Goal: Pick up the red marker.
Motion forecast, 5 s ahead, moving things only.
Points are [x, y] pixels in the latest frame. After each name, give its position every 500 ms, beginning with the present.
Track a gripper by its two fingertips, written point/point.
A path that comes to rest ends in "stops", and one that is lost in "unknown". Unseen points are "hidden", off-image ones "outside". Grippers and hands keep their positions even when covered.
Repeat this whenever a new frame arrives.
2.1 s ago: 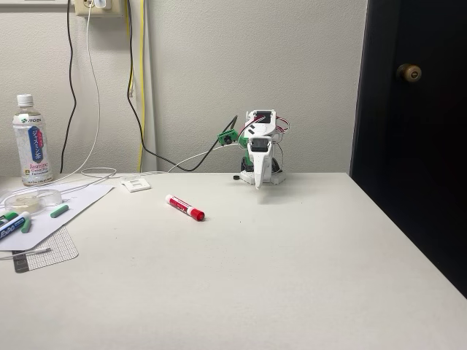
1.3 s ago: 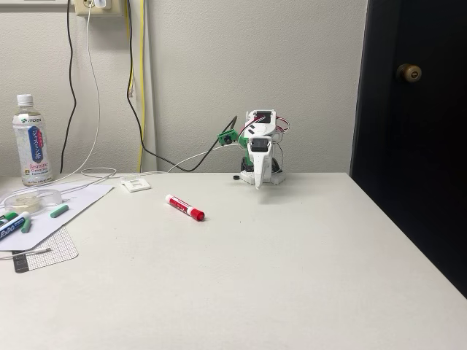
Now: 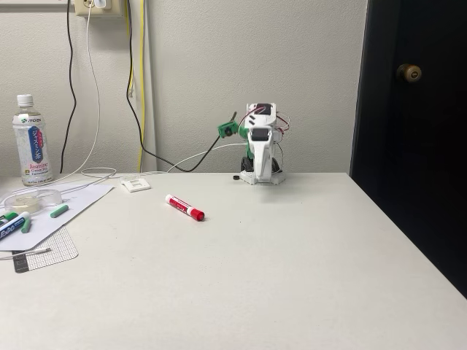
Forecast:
white robot gripper: [258, 179]/[258, 177] [255, 154]/[255, 153] [249, 125]/[250, 124] [239, 101]/[241, 101] [222, 93]/[224, 94] [214, 105]/[216, 105] [210, 124]/[212, 124] [211, 146]/[213, 146] [213, 161]/[215, 160] [207, 171]/[209, 169] [197, 182]/[200, 180]

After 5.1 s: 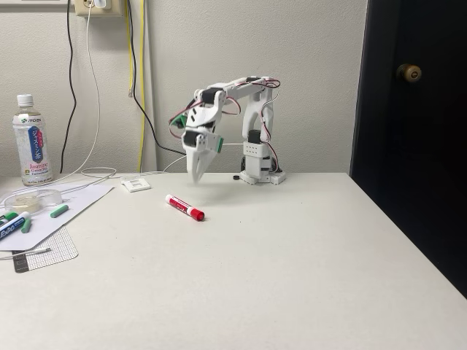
red marker: [185, 208] [185, 208] [185, 208] [185, 208] [185, 208] [185, 208] [186, 208] [187, 197] [186, 170] [190, 141] [209, 119]
white robot gripper: [195, 184]/[198, 182] [189, 194]/[196, 191] [183, 204]/[194, 200] [177, 214]/[193, 209] [177, 215]/[193, 209] [180, 214]/[192, 209] [183, 213]/[193, 208] [184, 202]/[193, 198] [184, 174]/[193, 171] [187, 144]/[198, 141] [207, 120]/[216, 119]

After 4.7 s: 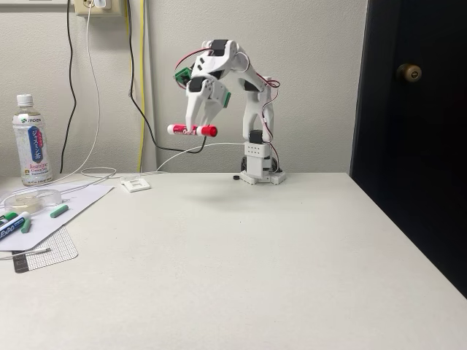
red marker: [193, 130] [220, 112] [248, 95] [265, 76] [265, 75] [263, 86] [260, 100] [257, 115] [257, 120] [257, 124] [257, 127]
white robot gripper: [189, 132]/[201, 129] [218, 112]/[226, 113] [247, 93]/[251, 97] [267, 73]/[267, 79] [269, 71]/[268, 78] [267, 84]/[266, 90] [264, 98]/[264, 104] [262, 113]/[262, 118] [261, 119]/[261, 123] [261, 122]/[261, 126] [261, 125]/[261, 129]

